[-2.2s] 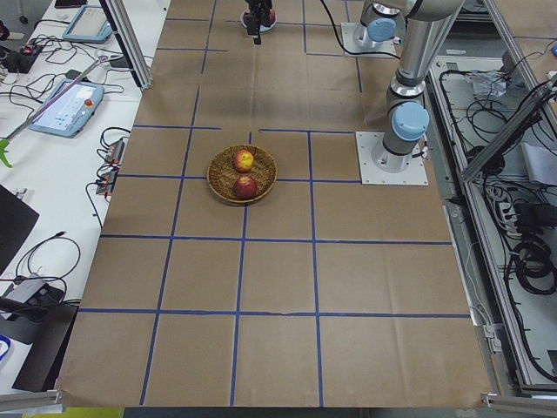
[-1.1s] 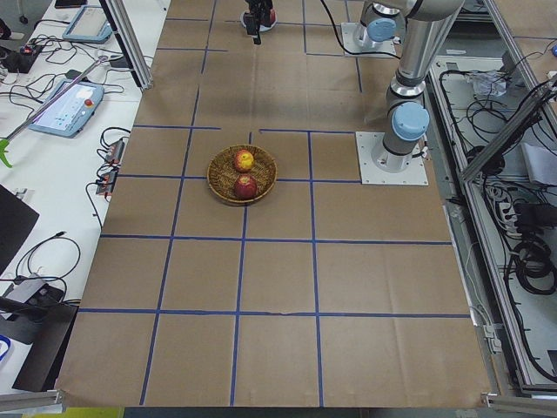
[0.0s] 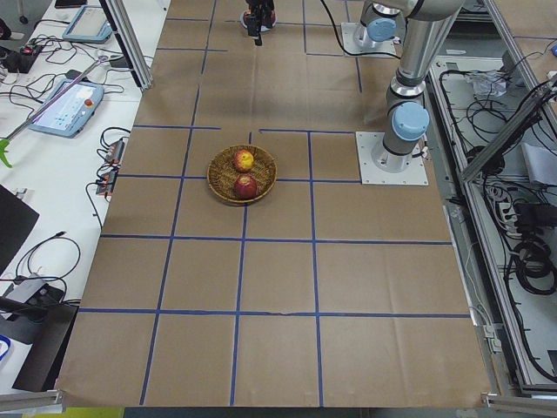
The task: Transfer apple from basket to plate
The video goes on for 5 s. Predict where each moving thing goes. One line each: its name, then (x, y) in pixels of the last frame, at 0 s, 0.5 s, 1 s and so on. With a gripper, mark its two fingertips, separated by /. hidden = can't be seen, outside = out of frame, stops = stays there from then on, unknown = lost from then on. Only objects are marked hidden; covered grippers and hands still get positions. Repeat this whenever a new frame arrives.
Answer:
robot's left gripper: (260, 45)/(270, 29) (265, 53)/(274, 37) (264, 64)/(274, 46) (261, 74)/(273, 56) (258, 91)/(272, 71) (255, 121)/(270, 103) (246, 151)/(261, 135) (243, 160)/(257, 144) (234, 162)/(249, 147) (237, 164)/(252, 148) (241, 166)/(254, 151)

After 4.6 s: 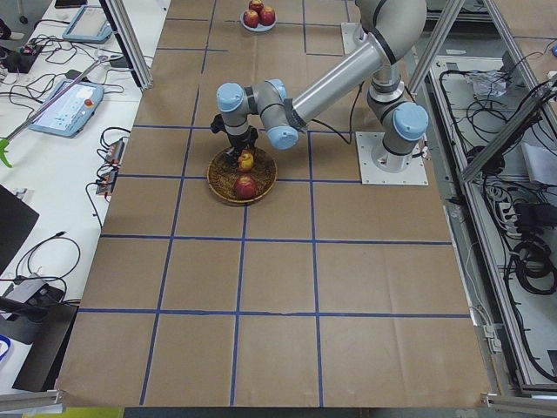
yellow-red apple: (244, 160) (243, 149) (242, 138) (243, 118) (247, 90) (249, 79) (250, 81) stops
robot's left gripper: (238, 165)/(252, 149) (241, 167)/(254, 152) (240, 159)/(249, 149) (240, 111)/(247, 102) (247, 85)/(252, 77) (248, 83)/(253, 76) (249, 85)/(254, 78) (249, 86)/(255, 76) (245, 79)/(253, 67) (237, 53)/(246, 38) (246, 38)/(253, 22)
robot's right gripper: outside outside outside outside outside outside outside outside outside outside (264, 3)/outside

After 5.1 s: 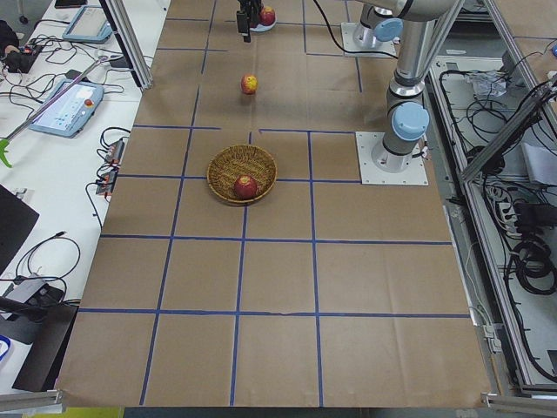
yellow-red apple: (249, 84) (249, 84) (249, 84) (247, 80) (245, 74) (243, 69) hidden hidden hidden hidden hidden
robot's left gripper: (248, 42)/(256, 25) (266, 64)/(273, 47) (268, 70)/(274, 52) stops
robot's right gripper: (260, 10)/outside (249, 43)/(253, 30) (244, 70)/(248, 57) (248, 87)/(251, 74) (250, 92)/(252, 79) (244, 82)/(247, 74) (243, 36)/(244, 28) outside outside (258, 3)/outside (257, 6)/outside

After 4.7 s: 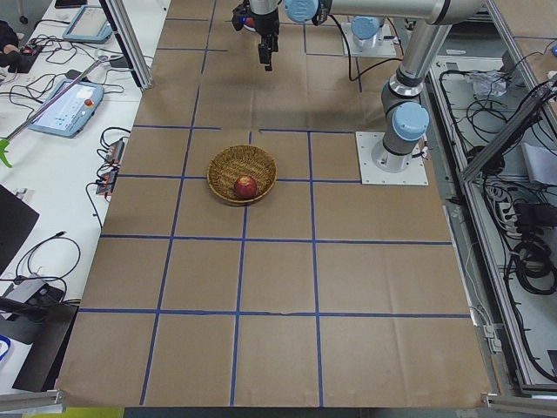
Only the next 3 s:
robot's right gripper: (256, 4)/outside (257, 6)/outside (260, 3)/outside outside outside outside outside

